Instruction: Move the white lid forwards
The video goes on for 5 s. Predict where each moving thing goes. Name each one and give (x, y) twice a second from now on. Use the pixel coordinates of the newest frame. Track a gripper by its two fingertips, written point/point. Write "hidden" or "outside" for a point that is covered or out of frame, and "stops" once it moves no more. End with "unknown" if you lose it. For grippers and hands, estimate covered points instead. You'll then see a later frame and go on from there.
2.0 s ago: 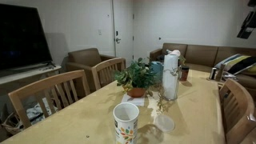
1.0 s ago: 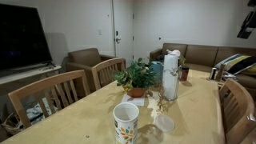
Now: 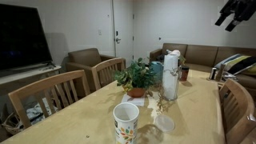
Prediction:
gripper: (217, 25)/(227, 30) (201, 26)/(211, 35) (199, 34)/(209, 44) (188, 41)/(199, 50) (177, 58)/(191, 68) (174, 80)/(188, 90) (180, 94)/(192, 104) (185, 96)/(195, 105) (185, 99)/(196, 108) (180, 110)/(195, 115) (180, 121)/(193, 125)

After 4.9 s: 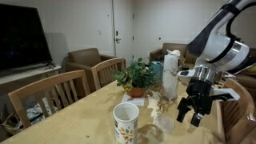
gripper: (180, 121)/(194, 125) (180, 110)/(189, 113) (180, 106)/(186, 111) (180, 108)/(185, 112) (187, 115)/(186, 120) (190, 115)/(181, 118) (180, 113)/(168, 116) (178, 117)/(165, 121) (180, 116)/(166, 120) (178, 116)/(164, 119) (175, 119)/(161, 123)

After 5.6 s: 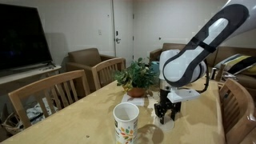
translucent white lid: (164, 123) (160, 122) (162, 119) (180, 113) (202, 110) (219, 108) (230, 106) (235, 105) (237, 105) (239, 105) (225, 109)
gripper: (172, 119)/(162, 122) (167, 119)/(165, 120) (167, 118)/(167, 118) (186, 108)/(186, 108) (210, 105)/(210, 105) (229, 102)/(229, 102) (243, 98)/(243, 98) (245, 98)/(245, 98) (248, 99)/(248, 99) (250, 97)/(250, 97) (233, 103)/(233, 103)

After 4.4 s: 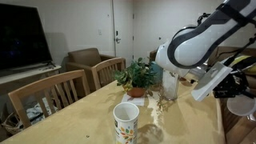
translucent white lid: (242, 104) (227, 109) (220, 111) (217, 111) (214, 113) (210, 114) (206, 115) (205, 115) (207, 112) (208, 112) (209, 115)
gripper: (252, 97)/(252, 97) (236, 102)/(236, 102) (227, 105)/(226, 105) (224, 105)/(224, 105) (218, 106)/(218, 107) (216, 109)/(216, 109) (211, 109)/(211, 109) (209, 108)/(209, 108) (211, 106)/(211, 106) (212, 106)/(212, 106) (212, 109)/(212, 109)

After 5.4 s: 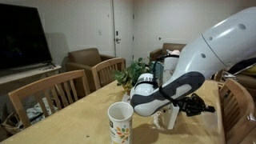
translucent white lid: (211, 117) (212, 116) (211, 117) (210, 117) (210, 117) (210, 118) (210, 119) (210, 119) (211, 122) (212, 125) (213, 128)
gripper: (214, 110)/(213, 110) (215, 108)/(215, 108) (213, 108)/(213, 108) (212, 109)/(212, 109) (212, 109)/(212, 109) (212, 110)/(212, 110) (213, 110)/(213, 110) (212, 111)/(212, 111) (212, 111)/(212, 112) (214, 106)/(211, 116) (213, 102)/(210, 118)

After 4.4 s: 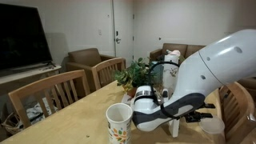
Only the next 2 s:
translucent white lid: (212, 124) (213, 127) (214, 129) stops
gripper: (214, 107)/(211, 115) (213, 102)/(210, 118) (208, 106)/(203, 121) (199, 103)/(190, 115) (203, 93)/(191, 105)

